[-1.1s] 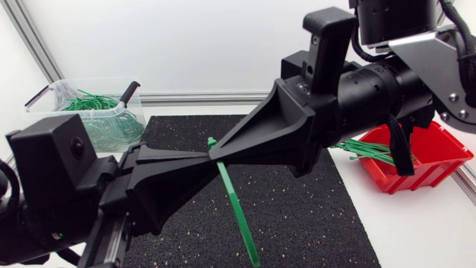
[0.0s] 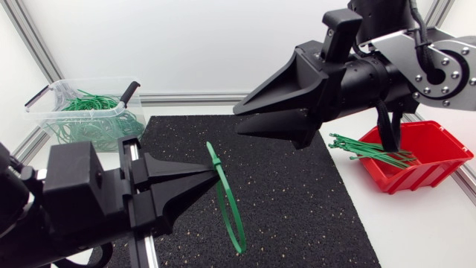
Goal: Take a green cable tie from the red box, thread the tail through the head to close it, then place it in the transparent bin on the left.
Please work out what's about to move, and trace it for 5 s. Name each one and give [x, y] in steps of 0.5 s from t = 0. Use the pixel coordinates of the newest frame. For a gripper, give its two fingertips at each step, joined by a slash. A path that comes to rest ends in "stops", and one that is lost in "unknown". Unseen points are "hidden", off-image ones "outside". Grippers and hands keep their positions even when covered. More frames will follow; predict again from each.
green cable tie: [229, 203] [230, 201] [230, 196] [230, 199] [208, 177] [112, 77] [73, 72] [82, 100] [83, 104] stops
robot's left gripper: [226, 174]/[226, 175] [229, 172]/[230, 173] [226, 167]/[226, 168] [230, 178]/[230, 178] [210, 158]/[210, 158] [98, 62]/[99, 63] [52, 48]/[52, 48] [45, 82]/[77, 79] [35, 90]/[80, 88] [41, 118]/[87, 116] [47, 141]/[92, 141]
robot's right gripper: [229, 112]/[231, 131] [210, 135]/[214, 150] [207, 147]/[208, 152] [206, 152]/[206, 152] [207, 147]/[216, 158] [230, 126]/[255, 126] [239, 134]/[267, 126] [267, 133]/[296, 122] [326, 121]/[362, 111] [365, 137]/[408, 130] [371, 151]/[415, 146]

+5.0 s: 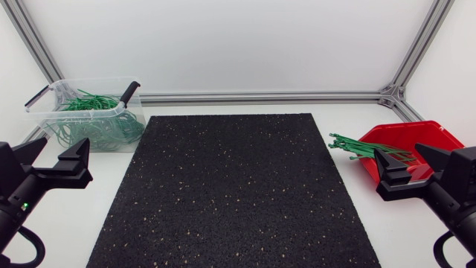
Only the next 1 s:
robot's left gripper: [47, 139]/[92, 140] [54, 162]/[97, 162] [55, 167]/[98, 168]
robot's right gripper: [371, 150]/[415, 145] [371, 161]/[415, 159] [372, 162]/[415, 161]

